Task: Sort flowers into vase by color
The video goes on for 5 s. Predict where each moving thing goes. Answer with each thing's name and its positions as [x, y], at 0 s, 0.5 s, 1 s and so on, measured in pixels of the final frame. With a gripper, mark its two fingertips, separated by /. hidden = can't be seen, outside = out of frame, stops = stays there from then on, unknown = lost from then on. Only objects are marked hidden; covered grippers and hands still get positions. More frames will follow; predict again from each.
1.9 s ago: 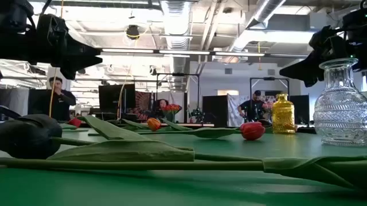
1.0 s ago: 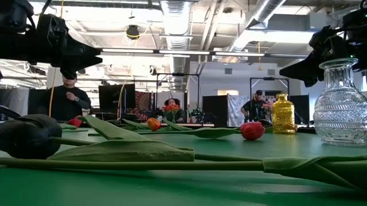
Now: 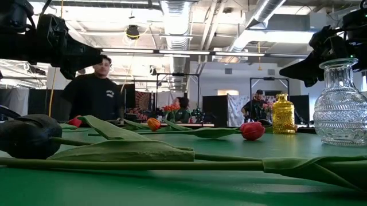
robot's left gripper: [102, 61]/[100, 55] [102, 59]/[101, 54] [102, 59]/[101, 48] [103, 51]/[101, 39] [115, 50]/[115, 41] [132, 50]/[132, 42] [135, 53]/[136, 44] stops
robot's right gripper: [279, 73]/[279, 74] [279, 73]/[279, 74] [279, 73]/[279, 74] [278, 47]/[278, 49] [291, 48]/[291, 48] [353, 22]/[354, 23] outside outside outside outside outside

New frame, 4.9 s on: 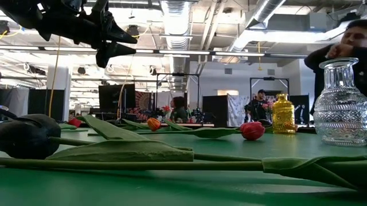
orange tulip with green stem: hidden [352, 92] [321, 51] [288, 24] [273, 30] [271, 41] [271, 52] [274, 64] [277, 75] [276, 77] [275, 79]
robot's left gripper: [137, 51]/[138, 42] [136, 51]/[137, 43] [136, 52]/[137, 44] [136, 52]/[137, 44] [133, 57]/[137, 50] [132, 58]/[136, 51] [131, 61]/[135, 53] [131, 61]/[135, 53] [131, 60]/[136, 53] [134, 59]/[136, 50] [130, 68]/[133, 60]
robot's right gripper: outside outside [336, 55]/[337, 55] [291, 36]/[291, 36] [272, 38]/[272, 38] [271, 47]/[271, 47] [271, 54]/[271, 54] [276, 71]/[277, 71] [275, 74]/[281, 75] [277, 62]/[286, 67] [262, 45]/[266, 57]

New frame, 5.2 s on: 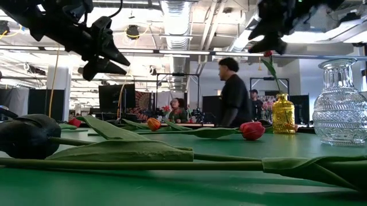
orange tulip with green stem: [177, 126] [177, 126] [177, 126] [177, 126] [177, 126] [178, 92] [180, 58] [218, 33] [261, 30] [278, 39] [278, 45]
robot's left gripper: [127, 73]/[130, 66] [122, 79]/[125, 72] [122, 79]/[125, 72] [122, 79]/[125, 72] [120, 82]/[123, 76] [120, 82]/[124, 76] [119, 82]/[123, 77] [123, 75]/[128, 70] [118, 75]/[124, 72] stops
robot's right gripper: [246, 40]/[248, 53] [199, 58]/[204, 68] [184, 104]/[190, 107] [193, 126]/[197, 126] [197, 135]/[200, 135] [200, 127]/[200, 127] [191, 69]/[191, 69] [219, 26]/[220, 27] [265, 32]/[265, 32] [281, 47]/[281, 47] [281, 48]/[282, 48]

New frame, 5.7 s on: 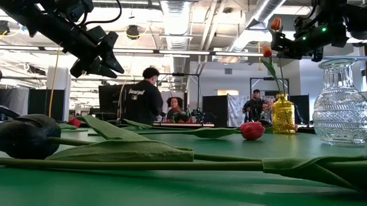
orange tulip with green stem: [279, 54] [284, 57] [282, 66] [281, 71] [279, 75] [279, 76] [279, 76] [279, 76] hidden hidden hidden
robot's left gripper: [118, 76]/[124, 72] [118, 76]/[124, 72] [118, 76]/[124, 73] [119, 76]/[125, 72] [135, 55]/[139, 49] [181, 64]/[185, 59] [213, 97]/[216, 96] [206, 123]/[208, 121] [209, 127]/[211, 125] [206, 128]/[207, 127] [206, 129]/[207, 128]
robot's right gripper: [277, 56]/[277, 56] [281, 60]/[281, 60] [279, 69]/[279, 69] [276, 68]/[280, 69] [270, 68]/[280, 71] [276, 63]/[284, 64] [276, 54]/[281, 60] [277, 50]/[281, 58] [276, 49]/[280, 58] stops

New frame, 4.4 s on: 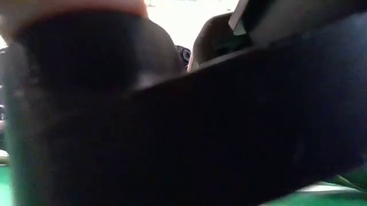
robot's left gripper: [206, 128]/[208, 127] [206, 129]/[207, 128] [200, 129]/[201, 128] [182, 130]/[183, 129] [185, 127]/[185, 128] [203, 122]/[202, 122] [202, 119]/[202, 119] [222, 106]/[223, 106] [231, 105]/[233, 104] [227, 120]/[228, 120] [231, 115]/[232, 116]
robot's right gripper: [277, 47]/[280, 56] [277, 47]/[280, 56] [277, 47]/[280, 56] [277, 48]/[280, 56] [277, 49]/[281, 57] [277, 49]/[280, 56] [277, 49]/[280, 56] [276, 49]/[280, 56] [270, 42]/[274, 50] stops

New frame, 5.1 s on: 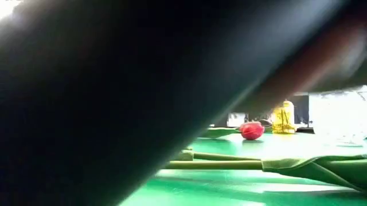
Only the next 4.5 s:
orange tulip with green stem: [272, 129] [272, 129] [272, 129] [272, 129] [272, 129] [272, 129] [272, 129] [257, 117] [232, 97] [208, 69]
robot's left gripper: [234, 108]/[236, 108] [228, 83]/[230, 80] [200, 51]/[201, 48] [167, 57]/[168, 54] [159, 44]/[160, 40] [159, 44]/[160, 41] [159, 44]/[160, 41] [159, 44]/[160, 41] [159, 43]/[160, 40] [155, 37]/[156, 33]
robot's right gripper: [271, 43]/[274, 51] [270, 42]/[274, 50] [251, 16]/[253, 25] [218, 69]/[222, 72] [235, 115]/[236, 113] [248, 131]/[248, 128] [244, 132]/[243, 131] [240, 129]/[240, 129] [215, 100]/[215, 100] [187, 53]/[187, 53]

